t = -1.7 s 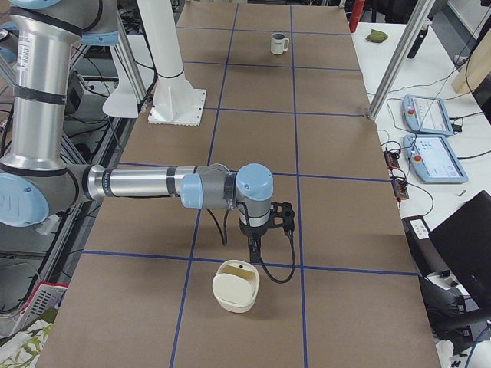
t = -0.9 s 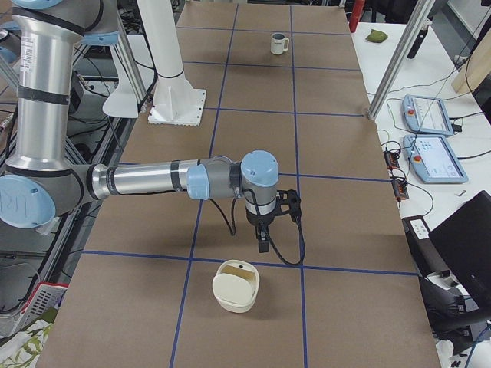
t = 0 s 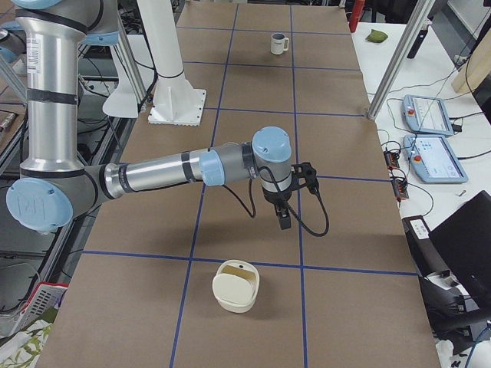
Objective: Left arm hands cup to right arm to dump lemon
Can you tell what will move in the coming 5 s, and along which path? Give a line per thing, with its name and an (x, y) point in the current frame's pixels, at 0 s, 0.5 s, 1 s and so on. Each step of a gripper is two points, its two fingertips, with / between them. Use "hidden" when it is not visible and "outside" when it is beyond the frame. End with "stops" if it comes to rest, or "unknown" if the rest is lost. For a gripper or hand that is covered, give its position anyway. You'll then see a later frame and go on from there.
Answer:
robot's left gripper: outside outside outside (282, 6)/(280, 12) (281, 21)/(280, 27) (280, 28)/(279, 35) (279, 33)/(278, 38) (277, 38)/(277, 40) (276, 39)/(276, 40) (276, 39)/(276, 39) (274, 36)/(274, 36)
robot's right gripper: (276, 202)/(284, 227) (290, 188)/(301, 211) (296, 169)/(308, 190) (294, 160)/(306, 180) (294, 159)/(306, 179) (295, 158)/(307, 177) (295, 158)/(308, 177) (296, 158)/(308, 178) (296, 158)/(308, 178) (295, 158)/(308, 177) (302, 145)/(316, 163)

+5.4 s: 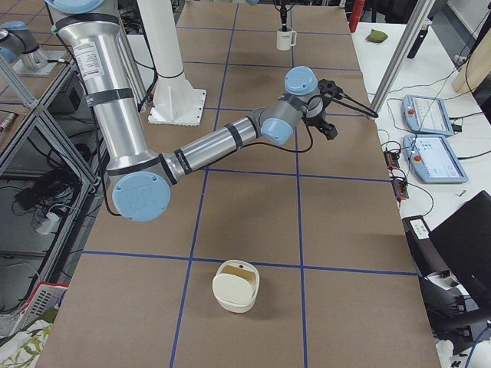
white mug: (285, 40) (300, 40) (311, 42) (310, 50) (308, 55) (306, 58) (303, 60) (300, 62) (298, 63) stops
robot's left gripper: (281, 34)/(281, 34) (294, 34)/(294, 34) (305, 39)/(306, 39) (304, 47)/(305, 47) (301, 51)/(302, 51) (298, 54)/(298, 54) (295, 56)/(296, 56) (293, 57)/(294, 57) (291, 58)/(292, 58) stops
robot's right gripper: (310, 126)/(328, 139) (311, 108)/(329, 116) (297, 86)/(312, 91) (291, 69)/(304, 74) (290, 67)/(304, 71) (289, 65)/(303, 67) stops

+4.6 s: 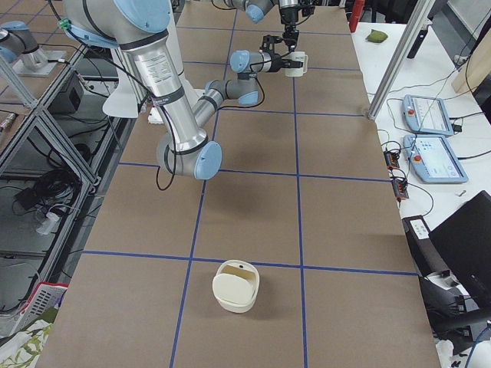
white mug: (295, 64) (295, 64) (294, 65) (293, 65) (294, 66) (303, 74) (317, 86) (314, 102) (306, 122) (285, 155) (266, 185)
robot's left gripper: (289, 59)/(289, 59) (288, 59)/(289, 59) (287, 59)/(288, 59) (286, 59)/(287, 59) (283, 54)/(289, 54) (290, 42)/(296, 41) (290, 32)/(292, 34) (290, 18)/(287, 23) (287, 7)/(283, 14) (283, 2)/(279, 9) (282, 1)/(278, 8)
robot's right gripper: (288, 63)/(302, 65) (288, 64)/(302, 65) (288, 64)/(302, 66) (289, 65)/(302, 66) (289, 66)/(302, 67) (295, 68)/(308, 72) (312, 84)/(322, 92) (317, 99)/(328, 109) (303, 115)/(310, 130) (283, 143)/(289, 163) (265, 179)/(268, 203)

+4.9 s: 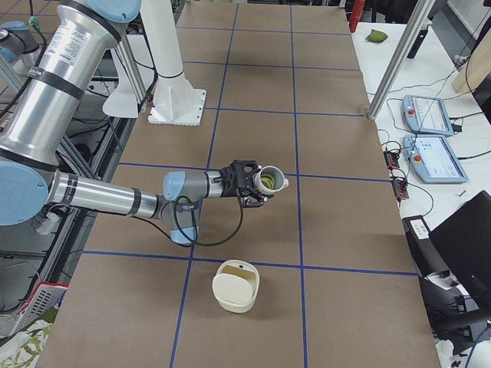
white mug: (269, 180) (255, 198) (241, 215) (230, 230) (233, 229) (237, 228) (237, 230) (236, 232) (235, 233) (232, 232) (229, 232)
yellow lemon: (267, 182) (253, 200) (239, 219) (226, 235) hidden hidden hidden (242, 279) stops
robot's right gripper: (270, 172)/(274, 194) (252, 192)/(253, 217) (239, 211)/(236, 234) (236, 220)/(232, 236) (238, 222)/(235, 233) (245, 223)/(241, 227) (246, 230)/(242, 230) (245, 232)/(241, 229) (245, 233)/(241, 228) (244, 234)/(240, 226) (236, 235)/(233, 226)

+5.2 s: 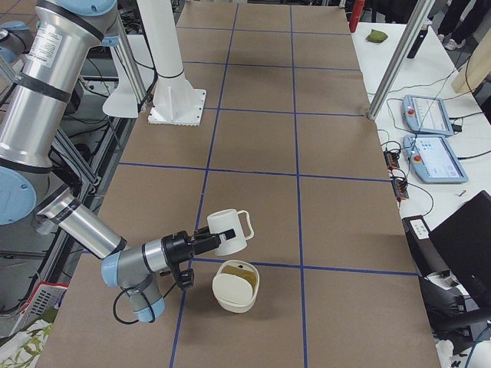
white mug: (228, 232) (236, 225) (244, 217) (261, 196) (283, 169) (298, 143) (305, 117) (312, 93) (313, 86) (315, 79) (312, 75)
robot's left gripper: (284, 1)/(279, 7) (284, 0)/(279, 7) (283, 1)/(279, 7) (283, 2)/(279, 7) (283, 2)/(279, 7) (286, 1)/(283, 7) (289, 4)/(287, 10) (292, 13)/(294, 17) (292, 29)/(297, 31) (297, 38)/(304, 40) (296, 43)/(304, 46)
robot's right gripper: (236, 231)/(233, 225) (240, 208)/(239, 219) (246, 200)/(248, 223) (256, 193)/(263, 219) (271, 176)/(282, 195) (305, 135)/(319, 149) (311, 106)/(324, 117) (308, 90)/(319, 99) (313, 79)/(323, 86) (314, 76)/(322, 83) (312, 75)/(322, 78)

